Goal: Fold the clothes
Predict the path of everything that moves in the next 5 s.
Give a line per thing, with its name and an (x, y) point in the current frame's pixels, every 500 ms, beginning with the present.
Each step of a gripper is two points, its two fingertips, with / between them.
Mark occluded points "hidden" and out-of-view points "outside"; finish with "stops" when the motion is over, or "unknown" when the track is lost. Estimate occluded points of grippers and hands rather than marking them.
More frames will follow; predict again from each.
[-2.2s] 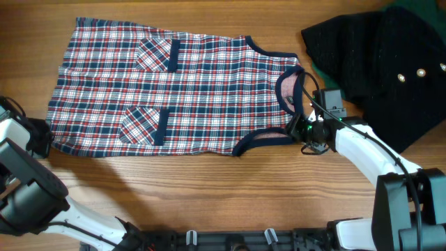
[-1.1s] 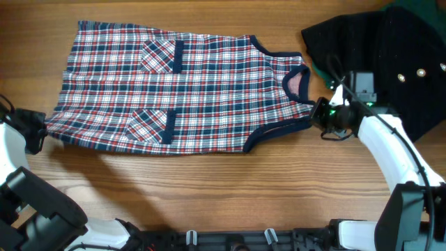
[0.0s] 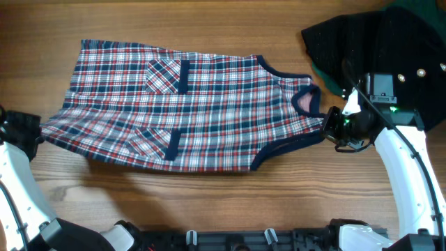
plaid sleeveless dress: (179, 109) (185, 116) (186, 111) (186, 110) (186, 110) (186, 107) (185, 100) (187, 102) (189, 106) (191, 111) (191, 113)
robot's left gripper: (32, 133)/(32, 132) (39, 132)/(39, 132) (51, 134)/(51, 133) (65, 140)/(65, 140) (58, 106)/(59, 106) (74, 122)/(74, 122) (73, 122)/(73, 122) (75, 125)/(75, 125) (60, 127)/(60, 127) (62, 143)/(67, 138) (48, 113)/(65, 88)
robot's right gripper: (322, 133)/(323, 133) (323, 131)/(323, 131) (314, 130)/(315, 131) (314, 130)/(315, 130) (315, 121)/(315, 121) (315, 122)/(315, 122) (326, 96)/(326, 97) (326, 111)/(326, 111) (328, 128)/(329, 128) (319, 138)/(339, 147) (310, 89)/(337, 97)

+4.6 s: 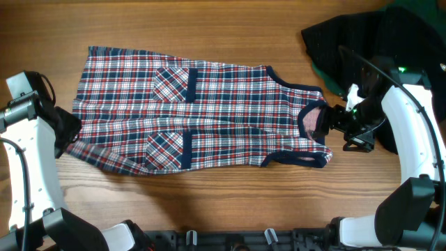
robot's left gripper: (59, 147)/(70, 134) (52, 101)/(69, 78) (85, 65)/(106, 52) (79, 49)/(98, 37) (82, 39)/(102, 30) (92, 43)/(112, 36) (90, 46)/(110, 40) (107, 46)/(108, 45) (84, 45)/(84, 44) (83, 37)/(83, 37) (84, 39)/(84, 39)
robot's right gripper: (315, 136)/(343, 148) (303, 87)/(330, 94) (296, 77)/(321, 82) (285, 68)/(313, 69) (285, 66)/(313, 66) (285, 75)/(313, 75) (285, 76)/(313, 76) (289, 81)/(318, 83) (306, 84)/(335, 92) (308, 82)/(334, 91) (299, 87)/(321, 92)

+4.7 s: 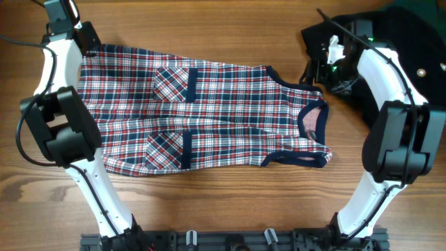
plaid sleeveless dress: (191, 113) (191, 113) (191, 113) (192, 110) (194, 102) (195, 100) (195, 108) (195, 116) stops
robot's left gripper: (84, 38)/(84, 37) (84, 39)/(84, 39) (85, 41)/(85, 41) (86, 43)/(86, 43) (79, 36)/(79, 36) (72, 33)/(72, 33) (73, 58)/(73, 58) (68, 75)/(68, 75) (64, 83)/(72, 78) (78, 76)/(95, 64) (98, 72)/(117, 62)
robot's right gripper: (302, 82)/(326, 88) (299, 83)/(321, 87) (273, 71)/(293, 65) (261, 72)/(273, 68) (265, 52)/(265, 52) (266, 29)/(266, 29) (277, 56)/(277, 56) (294, 73)/(295, 73) (296, 77)/(297, 77) (275, 58)/(283, 57) (276, 60)/(292, 61)

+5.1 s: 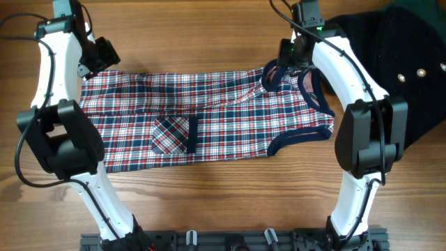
robot's left gripper: (98, 72)/(117, 62) (98, 73)/(117, 62) (97, 73)/(117, 61) (97, 73)/(117, 61) (97, 72)/(117, 61) (97, 73)/(117, 61) (97, 73)/(117, 61) (97, 80)/(117, 68) (118, 78)/(118, 78) (123, 83)/(123, 83) (125, 86)/(125, 86)
robot's right gripper: (282, 59)/(297, 61) (290, 63)/(297, 65) (287, 57)/(295, 59) (287, 66)/(287, 66) (299, 67)/(300, 67) (306, 85)/(319, 90) (294, 60)/(323, 69) (289, 55)/(320, 61) (254, 65)/(255, 65) (253, 84)/(253, 84) (251, 90)/(251, 90)

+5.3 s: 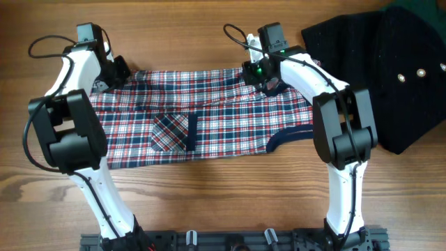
plaid sleeveless dress: (195, 112) (187, 89) stops
robot's left gripper: (126, 82)/(126, 82) (116, 56)/(116, 56) (94, 62)/(115, 50) (91, 83)/(121, 63) (70, 93)/(97, 67) (76, 132)/(89, 104) (60, 145)/(77, 117) (61, 147)/(75, 121) (65, 134)/(73, 117) (82, 121)/(82, 121) (70, 108)/(70, 108)
robot's right gripper: (245, 76)/(245, 76) (238, 55)/(239, 55) (229, 45)/(255, 38) (250, 52)/(282, 54) (316, 65)/(346, 82) (307, 98)/(332, 112) (303, 107)/(328, 120) (303, 107)/(328, 120) (303, 107)/(328, 120) (305, 108)/(328, 121) (297, 103)/(320, 113)

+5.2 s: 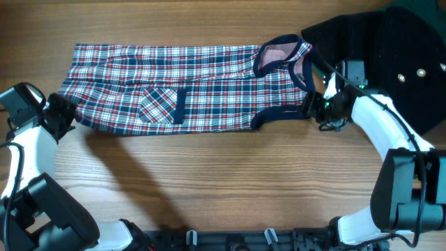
plaid sleeveless dress: (187, 86) (187, 87) (187, 87) (187, 87) (187, 87) (187, 87) (187, 87) (187, 88) (188, 93) (187, 97) (185, 100)
robot's left gripper: (70, 108)/(70, 108) (71, 109)/(71, 109) (71, 110)/(71, 110) (72, 111)/(72, 111) (72, 111)/(72, 111) (72, 112)/(73, 111) (73, 112)/(73, 112) (74, 116)/(75, 116) (77, 120)/(77, 120) (61, 124)/(61, 124) (59, 127)/(59, 127)
robot's right gripper: (300, 112)/(320, 121) (307, 107)/(316, 112) (300, 101)/(307, 104) (306, 103)/(313, 106) (303, 116)/(315, 121) (265, 113)/(281, 111) (250, 123)/(265, 120) (243, 122)/(257, 118) (250, 127)/(251, 127) (259, 127)/(259, 127) (255, 111)/(255, 111)

